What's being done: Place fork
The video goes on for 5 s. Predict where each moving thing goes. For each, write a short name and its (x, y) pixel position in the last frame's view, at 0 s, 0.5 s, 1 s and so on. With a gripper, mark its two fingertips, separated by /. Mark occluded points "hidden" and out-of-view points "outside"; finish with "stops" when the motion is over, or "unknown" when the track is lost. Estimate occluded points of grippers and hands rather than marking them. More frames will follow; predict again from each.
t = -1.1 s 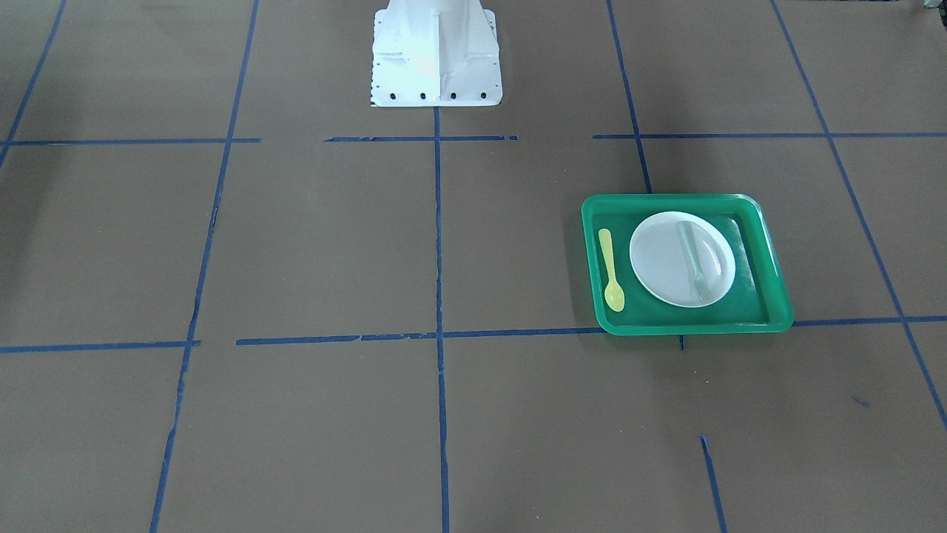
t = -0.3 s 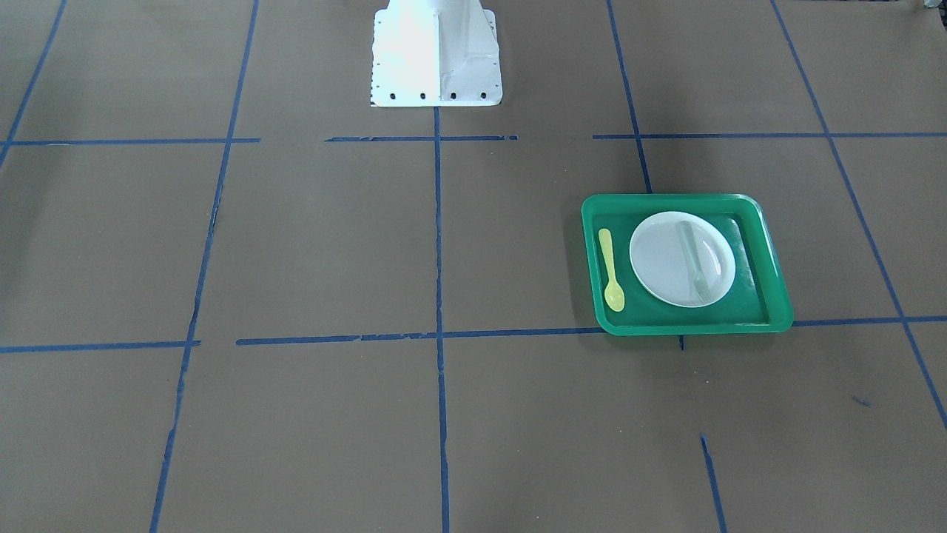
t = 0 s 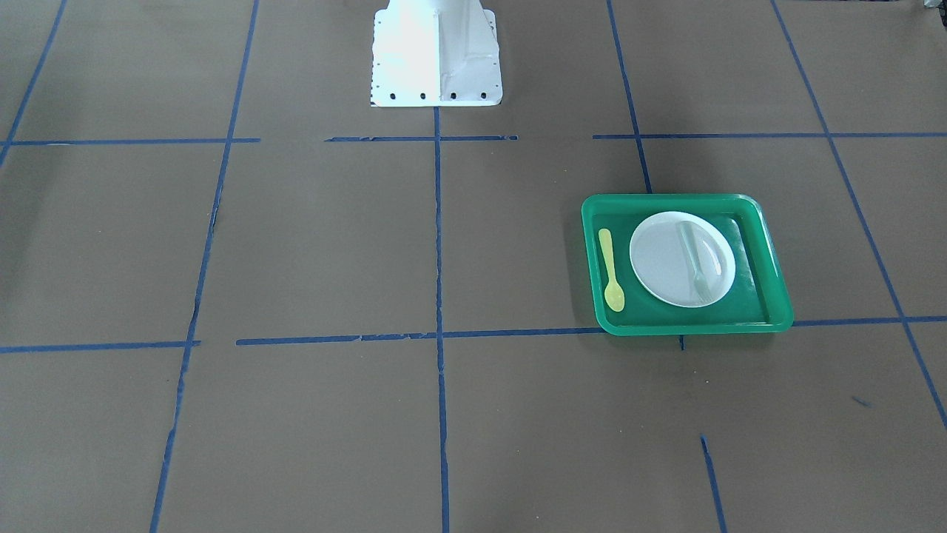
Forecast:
pale translucent plastic fork: (692, 258) (692, 258) (692, 258) (692, 258) (692, 258) (692, 258) (692, 258) (692, 257) (692, 256) (717, 255) (739, 258)
robot's left gripper: outside (909, 219)/(853, 211) (780, 249)/(730, 245) (728, 262)/(683, 261) (718, 262)/(679, 262) (714, 262)/(676, 261) (712, 261)/(676, 261) (708, 261)/(676, 261) (692, 256)/(683, 256) (708, 252)/(700, 251) (758, 253)/(750, 252)

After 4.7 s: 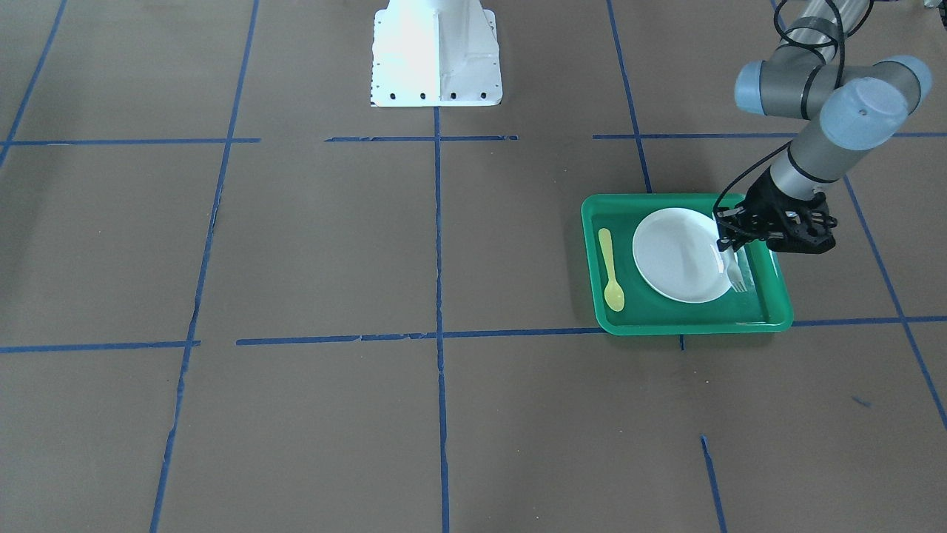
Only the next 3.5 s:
pale translucent plastic fork: (729, 255) (744, 259) (758, 263) (760, 266) (753, 267) stops
robot's left gripper: (729, 250)/(721, 250) (760, 257)/(751, 256) (762, 263)/(754, 264) (762, 264)/(753, 264) (760, 264)/(752, 264) (765, 263)/(744, 263) (852, 255)/(799, 250) outside

